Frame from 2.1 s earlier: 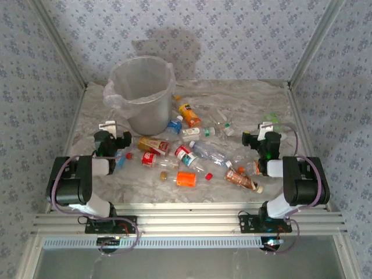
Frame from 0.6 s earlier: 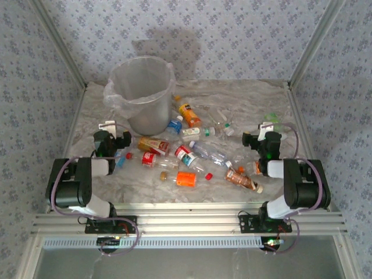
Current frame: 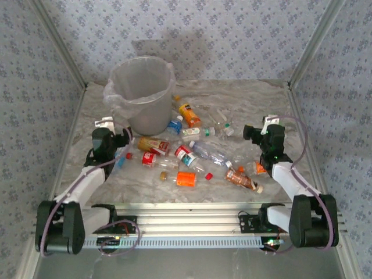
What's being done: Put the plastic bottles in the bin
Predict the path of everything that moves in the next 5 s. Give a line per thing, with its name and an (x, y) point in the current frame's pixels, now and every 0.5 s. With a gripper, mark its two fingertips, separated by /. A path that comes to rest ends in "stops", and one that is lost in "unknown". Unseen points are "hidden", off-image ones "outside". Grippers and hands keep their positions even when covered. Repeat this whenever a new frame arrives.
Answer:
clear bottle with green label: (274, 123) (274, 123) (274, 123) (274, 123) (273, 123) (272, 123) (271, 122) (271, 122) (271, 121) (271, 121) (267, 114)
robot's left gripper: (105, 131)/(126, 128) (125, 132)/(145, 130) (163, 111)/(180, 119) (187, 112)/(199, 125) (191, 116)/(201, 130) (191, 120)/(201, 134) stops
robot's right gripper: (249, 126)/(270, 129) (256, 130)/(276, 139) (264, 124)/(283, 132) (265, 119)/(284, 123) (265, 123)/(282, 125) (263, 124)/(278, 126) (265, 131)/(281, 134) (266, 132)/(279, 136) (266, 135)/(277, 138) (265, 136)/(274, 139) (267, 137)/(273, 138)

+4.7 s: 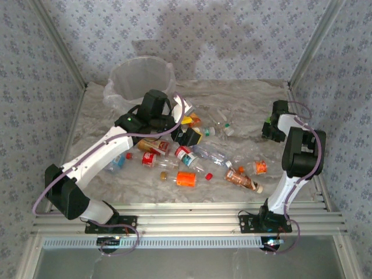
clear bottle with green label: (271, 120) (264, 110) (238, 106) (210, 112) (196, 121) (192, 121) (176, 103) (160, 87) (147, 77) (145, 90) (144, 99)
robot's left gripper: (192, 122)/(202, 136) (190, 122)/(202, 134) (188, 120)/(204, 123) (186, 121)/(201, 117) (187, 115)/(198, 111) (186, 114)/(194, 111) (170, 92)/(178, 92) (141, 60)/(152, 61) (143, 64)/(153, 68) (144, 83)/(153, 87) (145, 92)/(154, 95)
robot's right gripper: (266, 137)/(273, 139) (265, 132)/(271, 134) (236, 125)/(242, 125) (210, 134)/(215, 132) (200, 142)/(204, 140) (195, 143)/(201, 140) (194, 140)/(209, 130) (204, 137)/(220, 125) (207, 141)/(224, 130) stops

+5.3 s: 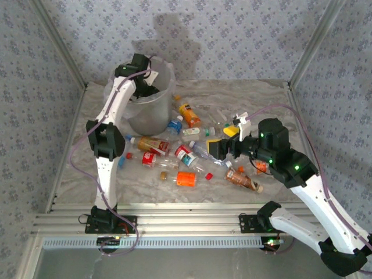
clear bottle with green label: (144, 103) (145, 116) hidden hidden hidden hidden hidden hidden hidden hidden hidden
clear bottle with orange label and gold cap: (181, 178) (181, 178) (181, 178) (181, 178) (181, 178) (181, 178) (181, 178) (180, 180) (181, 173) (185, 161) (189, 147)
robot's left gripper: (145, 96)/(154, 99) (145, 98)/(159, 101) (142, 87)/(157, 90) (135, 85)/(152, 87) (142, 113)/(160, 120) (139, 128)/(155, 137) (142, 128)/(157, 138) (148, 131)/(163, 142) (150, 132)/(164, 143) (151, 131)/(165, 140) (159, 128)/(172, 133)
robot's right gripper: (208, 142)/(224, 131) (208, 142)/(224, 133) (212, 143)/(228, 135) (214, 151)/(227, 146) (197, 169)/(209, 161) (183, 182)/(192, 170) (184, 187)/(192, 173) (185, 190)/(193, 176) (187, 195)/(194, 182) (188, 193)/(194, 184) (191, 161)/(198, 157)

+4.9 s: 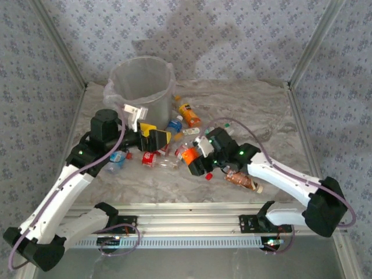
clear bottle with orange label and gold cap: (188, 152) (191, 129) (191, 121) (191, 121) (191, 119) (184, 108) (159, 79) (147, 74) (143, 81) (141, 90) (144, 110)
robot's left gripper: (156, 129)/(170, 134) (176, 131)/(188, 132) (183, 129)/(194, 126) (188, 130)/(197, 128) (190, 129)/(196, 128) (183, 114)/(190, 113) (153, 81)/(163, 82) (140, 75)/(151, 77) (137, 83)/(146, 85) (135, 95)/(146, 97) (134, 95)/(147, 98)
robot's right gripper: (190, 168)/(198, 163) (189, 144)/(196, 141) (188, 140)/(193, 137) (188, 141)/(193, 138) (187, 142)/(194, 138) (191, 146)/(200, 137) (204, 142)/(216, 130) (206, 143)/(220, 131) (208, 144)/(221, 133) stops

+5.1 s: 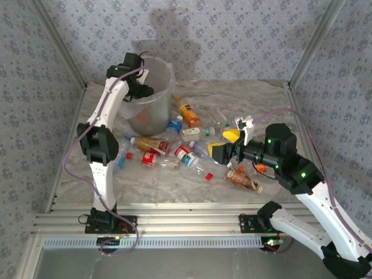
clear bottle with pale label and white cap: (220, 120) (220, 120) (220, 120) (220, 120) (220, 120) (220, 120) (219, 121) (218, 120) (215, 119) (213, 117) (208, 120)
robot's left gripper: (133, 95)/(148, 98) (130, 88)/(147, 90) (137, 94)/(156, 95) (166, 121)/(180, 126) (174, 125)/(187, 131) (179, 133)/(191, 138) (180, 133)/(192, 139) (181, 134)/(193, 140) (184, 132)/(196, 135) (191, 120)/(204, 119) (196, 122)/(209, 119)
robot's right gripper: (209, 146)/(223, 135) (211, 142)/(228, 135) (215, 137)/(231, 134) (225, 131)/(239, 129) (225, 127)/(237, 125) (224, 128)/(236, 125) (220, 133)/(231, 129) (223, 134)/(230, 132) (225, 128)/(232, 126) (213, 134)/(220, 132) (206, 139)/(213, 137)

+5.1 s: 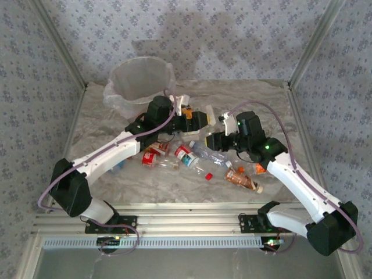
clear bottle with pale label and white cap: (206, 120) (203, 120) (201, 120) (195, 108) (168, 81) (152, 75) (148, 87) hidden hidden hidden hidden
robot's left gripper: (196, 122)/(209, 119) (200, 121)/(207, 119) (200, 122)/(206, 121) (192, 108)/(200, 108) (158, 74)/(168, 77) (145, 67)/(155, 71) (143, 85)/(153, 88) (148, 95)/(161, 97) (140, 87)/(156, 89) (138, 98)/(156, 100) (161, 128)/(175, 133)
robot's right gripper: (206, 140)/(212, 138) (204, 140)/(210, 138) (199, 141)/(212, 136) (204, 138)/(219, 131) (213, 136)/(229, 127) (216, 138)/(232, 128) (214, 138)/(230, 129) (213, 138)/(229, 130) (214, 141)/(232, 134) (216, 153)/(232, 150) (219, 170)/(239, 168)

